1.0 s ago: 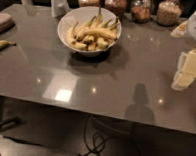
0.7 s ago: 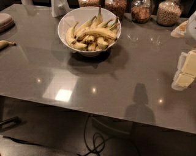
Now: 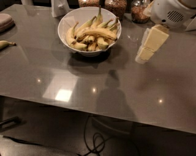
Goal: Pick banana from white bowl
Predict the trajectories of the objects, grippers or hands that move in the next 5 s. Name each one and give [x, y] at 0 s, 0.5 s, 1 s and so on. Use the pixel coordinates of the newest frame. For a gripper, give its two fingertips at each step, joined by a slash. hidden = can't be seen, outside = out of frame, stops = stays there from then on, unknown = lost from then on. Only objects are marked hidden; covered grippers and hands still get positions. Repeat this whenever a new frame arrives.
robot gripper with cream fingers: [140, 62]/[144, 13] [130, 55]/[136, 7] [126, 52]/[133, 5] [122, 47]/[132, 3] [111, 35]/[121, 5] [104, 28]/[108, 11] [98, 27]/[100, 16] [94, 31]/[97, 18] [93, 34]/[95, 20] [94, 35]/[96, 24] [95, 37]/[98, 27]

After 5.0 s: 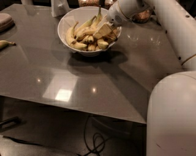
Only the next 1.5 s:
spotted yellow banana: [97, 32] [99, 29] [102, 26] [103, 24]
robot gripper with cream fingers: [95, 37]/[98, 27] [99, 34]/[102, 24] [103, 32]/[107, 21] [106, 30]/[110, 19]

